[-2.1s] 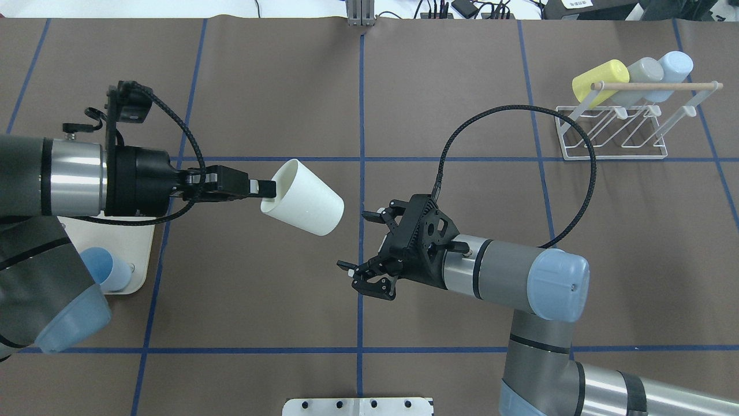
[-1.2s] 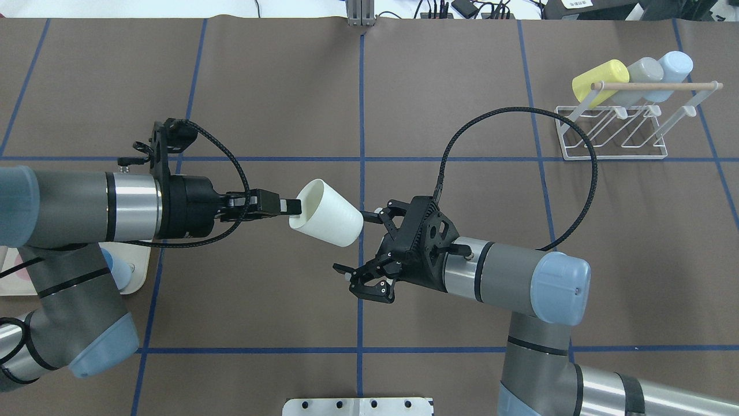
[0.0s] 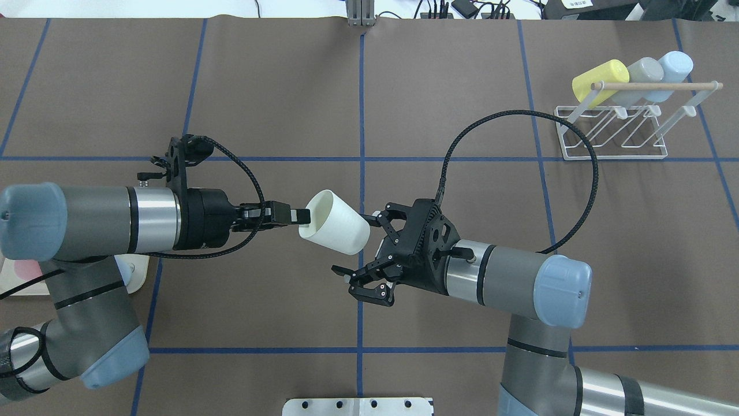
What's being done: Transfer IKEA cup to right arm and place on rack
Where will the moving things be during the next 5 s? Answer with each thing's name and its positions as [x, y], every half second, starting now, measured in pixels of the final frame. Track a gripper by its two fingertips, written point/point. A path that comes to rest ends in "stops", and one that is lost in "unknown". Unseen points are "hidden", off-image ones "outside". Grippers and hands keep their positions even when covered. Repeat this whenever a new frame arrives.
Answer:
white cup: [335, 223] [337, 228] [336, 232] [336, 234] [344, 226] [364, 204] [395, 175] [441, 139] [534, 106] [637, 87] [682, 98]
robot's left gripper: [308, 216]/[308, 216] [310, 222]/[311, 222] [310, 224]/[311, 223] [310, 224]/[311, 224] [295, 225]/[315, 222] [263, 221]/[291, 215] [194, 205]/[222, 205] [84, 179]/[114, 192] [25, 169]/[55, 188] stops
robot's right gripper: [335, 268]/[357, 221] [334, 269]/[356, 222] [333, 267]/[354, 224] [332, 264]/[348, 229] [334, 263]/[350, 228] [350, 232]/[370, 201] [385, 203]/[406, 175] [438, 164]/[455, 133] [536, 123]/[548, 87] [657, 98]/[659, 61] [709, 105]/[703, 70]

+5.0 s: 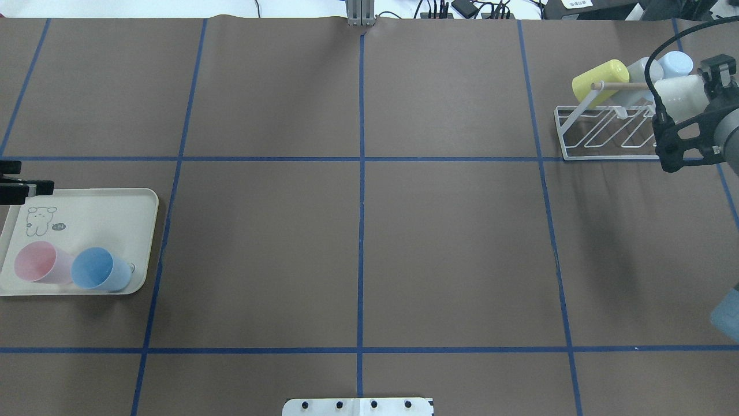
white cup: [682, 98] [683, 102] [680, 104] [670, 105] [652, 113] [637, 120] stops
robot's left gripper: [22, 168]/[53, 187] [22, 168]/[52, 188] [22, 168]/[52, 188] [21, 168]/[51, 188] [22, 168]/[51, 188] [22, 168]/[52, 188] [21, 167]/[51, 187] [20, 166]/[50, 186] [17, 162]/[50, 182] [3, 191]/[41, 210] outside/[34, 235]
robot's right gripper: [709, 104]/[703, 70] [715, 107]/[703, 76] [711, 106]/[697, 77] [692, 107]/[676, 80] [681, 114]/[664, 88] [679, 121]/[655, 85] [651, 122]/[641, 80] [584, 148]/[604, 104] [515, 172]/[549, 137] [465, 192]/[497, 158] [450, 203]/[482, 166]

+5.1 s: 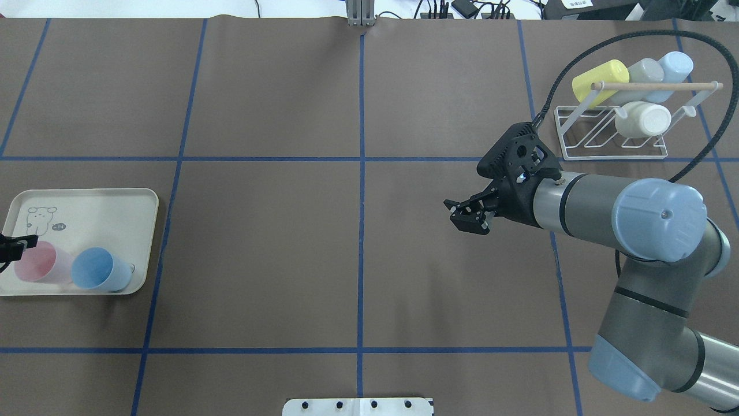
pink cup: [44, 262] [44, 262] [44, 262] [44, 262] [43, 256] [37, 240] [47, 196] [151, 175] [254, 188] [325, 215] [344, 226]
robot's left gripper: outside/[35, 239] [0, 233]/[34, 250] [21, 241]/[36, 249] [27, 246]/[36, 251] [32, 248]/[33, 248] [14, 228]/[15, 228] [7, 185]/[8, 185] [114, 157]/[115, 157] [257, 174]/[257, 174] [305, 206]/[306, 205] [318, 219]/[319, 219]
robot's right gripper: [448, 203]/[480, 167] [447, 206]/[479, 170] [446, 207]/[478, 171] [447, 208]/[478, 172] [440, 210]/[471, 173] [416, 213]/[446, 176] [403, 221]/[432, 183] [376, 237]/[401, 196] [354, 249]/[377, 203] [346, 257]/[367, 209] [344, 259]/[365, 210]

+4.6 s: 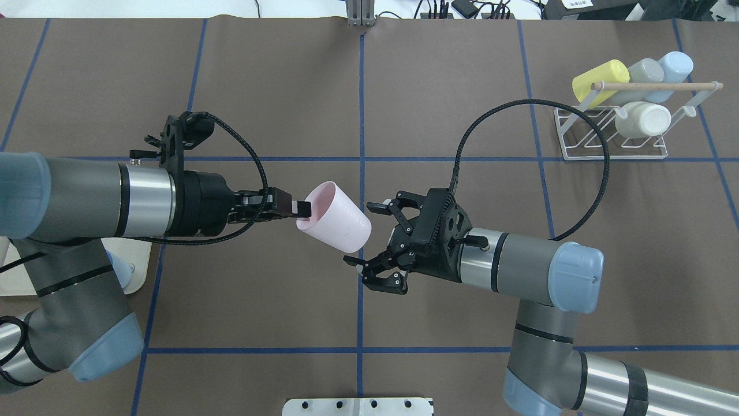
pink cup: [335, 218] [345, 227] [347, 228] [347, 228] [350, 226] [367, 202] [398, 180] [451, 131] [516, 95] [570, 80] [628, 75]
robot's left gripper: [307, 209]/[308, 208] [320, 220]/[321, 220] [324, 219]/[325, 219] [320, 219]/[322, 218] [313, 216]/[325, 213] [264, 207]/[296, 202] [187, 201]/[219, 204] [116, 189]/[149, 200] stops
robot's right gripper: [346, 257]/[367, 209] [343, 259]/[364, 210] [340, 265]/[361, 216] [340, 258]/[355, 222] [342, 257]/[356, 222] [358, 233]/[373, 201] [399, 204]/[416, 176] [455, 147]/[473, 117] [521, 112]/[528, 77] [609, 83]/[600, 49] [669, 77]/[648, 49]

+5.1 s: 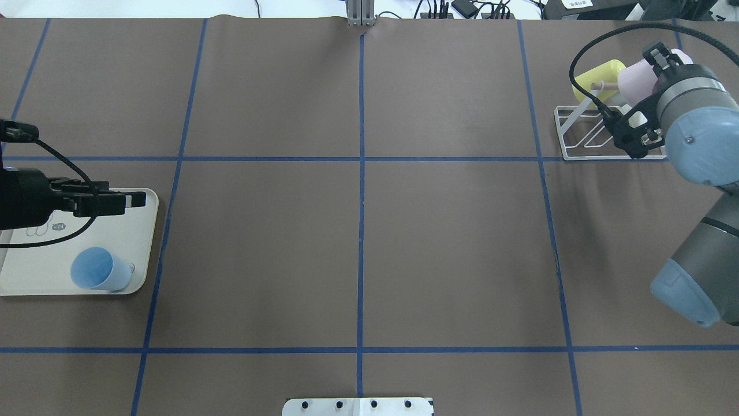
pink cup: [649, 77] [653, 84] [648, 90] [643, 98] [644, 100] [640, 105] [636, 110] [633, 114] [618, 119] [609, 123] [609, 124]
robot's right gripper: [678, 79]/[657, 51] [686, 84]/[664, 58] [679, 90]/[658, 63] [674, 97]/[653, 71] [673, 100]/[653, 74] [669, 105]/[649, 79] [663, 111]/[643, 85] [661, 113]/[641, 88] [663, 118]/[637, 86] [661, 118]/[633, 83] [624, 129]/[617, 84]

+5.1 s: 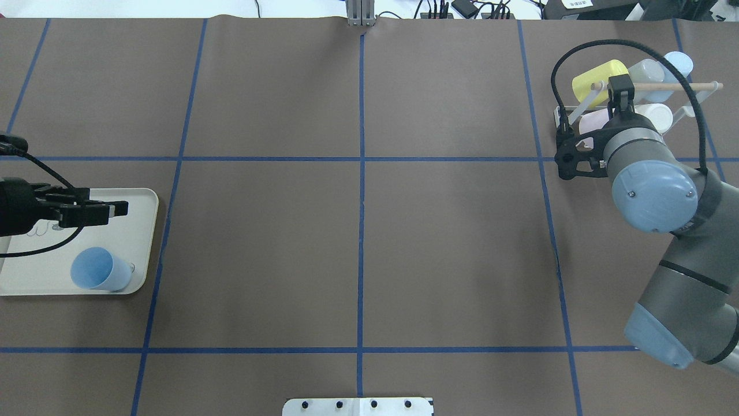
blue cup: [102, 269] [102, 269] [102, 269] [102, 269] [102, 269] [102, 269] [109, 267] [125, 251] [167, 233] [219, 227] [256, 222]
robot's left gripper: [90, 194]/[125, 207] [59, 191]/[99, 205] [57, 203]/[98, 215] [68, 227]/[107, 241] [59, 243]/[100, 256] [78, 253]/[103, 261] [92, 256]/[93, 256] [92, 241]/[93, 242] [152, 220]/[153, 220] [211, 210]/[211, 210] [250, 212]/[250, 211]
robot's right gripper: [609, 135]/[610, 89] [531, 162]/[560, 121] [461, 185]/[499, 151] [410, 219]/[446, 184] [394, 232]/[428, 195] [395, 232]/[429, 196] [395, 233]/[428, 197] [387, 236]/[421, 200] [363, 252]/[396, 213] [341, 272]/[368, 228] [335, 282]/[359, 235]

